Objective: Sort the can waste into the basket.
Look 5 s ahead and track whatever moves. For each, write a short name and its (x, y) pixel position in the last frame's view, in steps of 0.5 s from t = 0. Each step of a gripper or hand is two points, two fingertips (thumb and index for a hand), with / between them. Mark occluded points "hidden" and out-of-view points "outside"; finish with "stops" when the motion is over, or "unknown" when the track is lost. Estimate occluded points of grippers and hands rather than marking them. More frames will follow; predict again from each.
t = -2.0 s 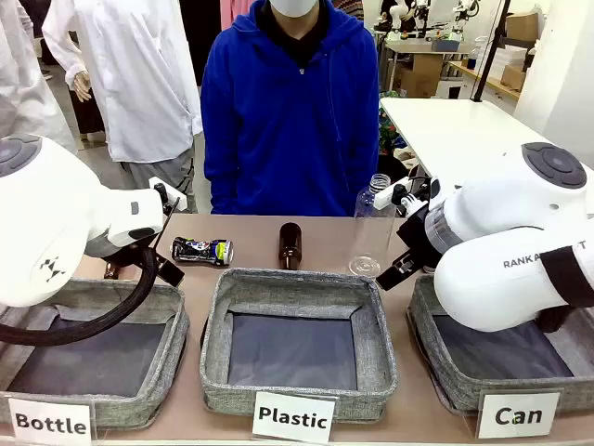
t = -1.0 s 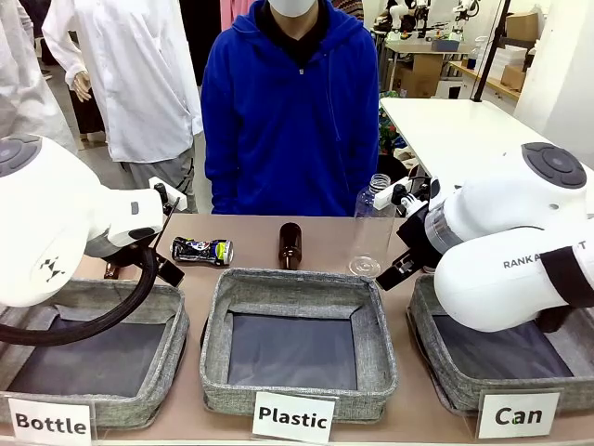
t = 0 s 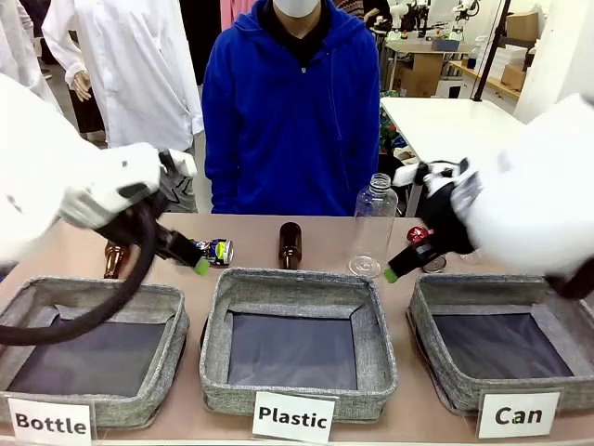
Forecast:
brown glass bottle: (291, 248) (291, 248) (291, 248) (291, 248) (291, 248) (287, 243) (249, 232) (174, 270) (137, 343) (138, 345) (132, 345)
hand on the left: outside outside outside (243, 214)/(238, 221) (285, 218)/(281, 231) (301, 240)/(278, 254) (265, 222)/(237, 235) (195, 259)/(159, 270) (158, 315)/(130, 337) (165, 273)/(145, 281) outside
robot's left gripper: (202, 268)/(169, 253) (65, 193)/(64, 211) outside outside outside (43, 156)/(23, 184) (170, 194)/(141, 206) outside outside outside (27, 146)/(14, 175)
robot's right gripper: (422, 262)/(389, 275) (564, 237)/(549, 219) outside outside outside stops

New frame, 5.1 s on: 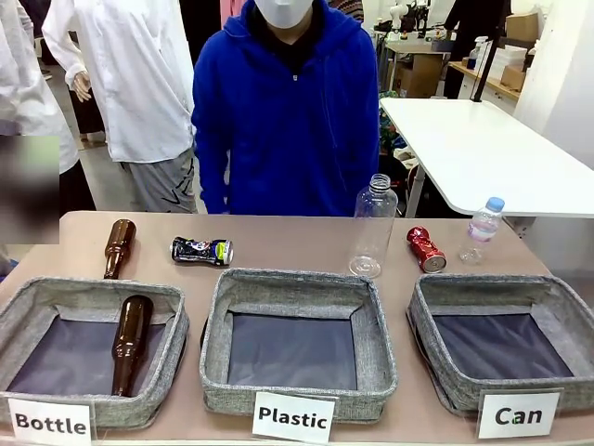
crushed black Pepsi can: (201, 251) (201, 251) (201, 251) (201, 251) (201, 251) (201, 251) (201, 251) (201, 251) (208, 248) (220, 242) (277, 185)
hand on the left: outside outside outside outside outside outside outside outside outside (143, 195)/(131, 203) (133, 258)/(106, 249)
robot's left gripper: (63, 160)/(45, 185) (179, 234)/(150, 236) (189, 245)/(158, 244) (195, 237)/(172, 223) (197, 243)/(197, 218) (186, 251)/(196, 225) (191, 260)/(198, 236) (201, 270)/(206, 255) (201, 266)/(204, 258) (222, 260)/(224, 251) (292, 204)/(291, 193)

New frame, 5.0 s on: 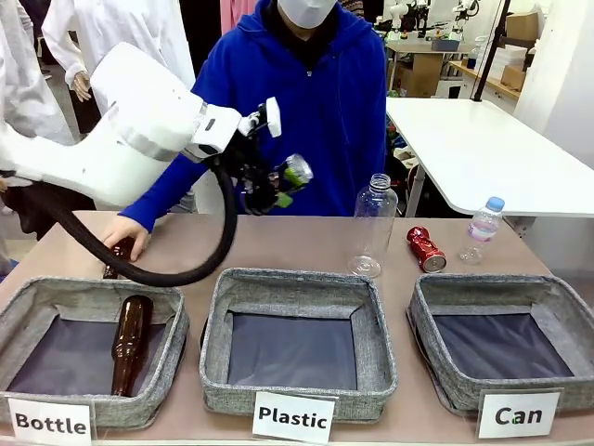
brown glass bottle: (120, 250) (118, 249) (135, 233) (161, 201) (124, 236) (70, 312) (77, 342) (82, 342) stops
crushed black Pepsi can: (277, 185) (203, 230) (109, 176) hidden hidden hidden hidden (6, 153) (103, 192) (232, 245) (237, 255)
hand on the left: (133, 258)/(106, 249) (129, 263)/(100, 260) (148, 242)/(118, 238) (175, 196)/(140, 201) (137, 229)/(96, 238) (89, 314)/(38, 320) (92, 312)/(66, 326) (185, 232)/(175, 235) outside outside outside
robot's left gripper: (292, 204)/(291, 193) (232, 258)/(233, 258) (137, 213)/(137, 213) outside outside outside outside outside (174, 207)/(174, 207) (253, 280)/(253, 280) (250, 286)/(250, 286)

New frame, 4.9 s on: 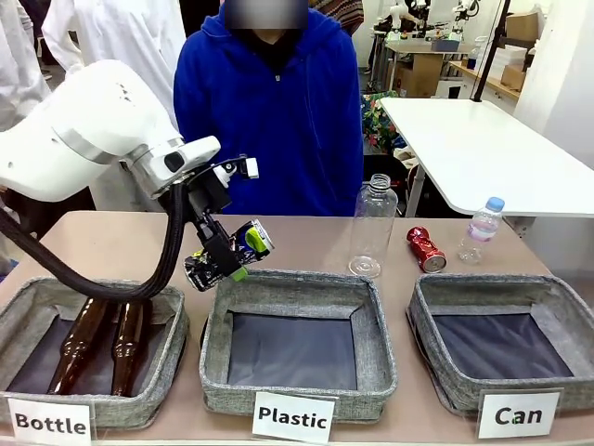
crushed black Pepsi can: (228, 255) (273, 257) (458, 267) (533, 280) (535, 308) (506, 346) (501, 353) stops
small water bottle with blue cap: (482, 230) (482, 230) hidden (482, 230) (482, 230) (482, 230) (484, 236) (442, 200) (376, 165) (301, 222) (298, 312)
hand on the right: outside outside outside outside outside (460, 233)/(486, 220) (465, 247)/(489, 231) (420, 211)/(443, 203) (354, 170)/(372, 172) (289, 205)/(289, 216) (278, 277)/(281, 293)
robot's left gripper: (249, 285)/(249, 285) (295, 291)/(295, 291) (491, 299)/(491, 299) (541, 319)/(541, 319) (545, 323)/(544, 315) (538, 317)/(535, 288) (534, 305)/(525, 267) (449, 271)/(434, 244) (312, 235)/(282, 223) (108, 248)/(87, 267) (13, 186)/(4, 223)
robot's right gripper: outside outside outside outside outside outside outside outside outside (548, 260)/(546, 207) (558, 268)/(560, 213)

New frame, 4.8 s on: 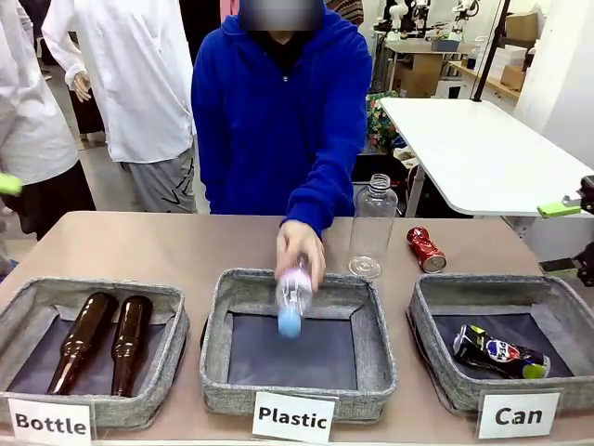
small water bottle with blue cap: (294, 294) (304, 339) (307, 339) (311, 339) (317, 339) stops
large clear plastic bottle: (373, 227) (373, 227) (373, 227) (373, 227) (373, 227) (373, 227) (373, 227) (372, 222) (371, 215) (370, 208) (335, 204)
hand on the right: (280, 267)/(279, 279) (274, 292)/(283, 315) (311, 231)/(316, 244) (333, 195)/(335, 201) outside outside outside outside outside (352, 217)/(345, 220) (327, 228)/(345, 229)
robot's left gripper: (22, 193)/(11, 230) (44, 203)/(30, 238) (40, 206)/(26, 240) stops
robot's right gripper: (541, 266)/(540, 211) (558, 270)/(561, 215) (551, 269)/(552, 214) (557, 270)/(556, 216) (556, 259)/(510, 228) (517, 266)/(465, 249) (514, 260)/(462, 245) (495, 242)/(454, 244) (488, 238)/(452, 234) outside outside

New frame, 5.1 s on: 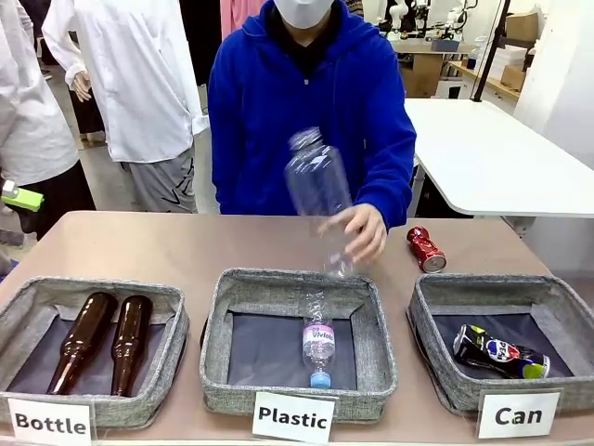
crushed red can: (426, 249) (426, 249) (426, 249) (426, 249) (426, 249) (426, 249) (426, 249) (426, 249) (426, 249) (430, 244) (439, 222)
small water bottle with blue cap: (318, 339) (342, 346) stops
large clear plastic bottle: (323, 203) (291, 337) stops
hand on the right: (319, 231)/(345, 232) (302, 300)/(315, 309) (339, 183)/(342, 190) outside outside outside outside outside outside outside outside
robot's right gripper: outside (584, 229)/outside (488, 223)/(466, 201) (519, 222)/(495, 199) (538, 231)/(512, 207) (465, 234)/(432, 220) (443, 247)/(407, 240) (435, 256)/(404, 251) (433, 257)/(410, 253) (421, 255)/(417, 255) (424, 226)/(424, 226)

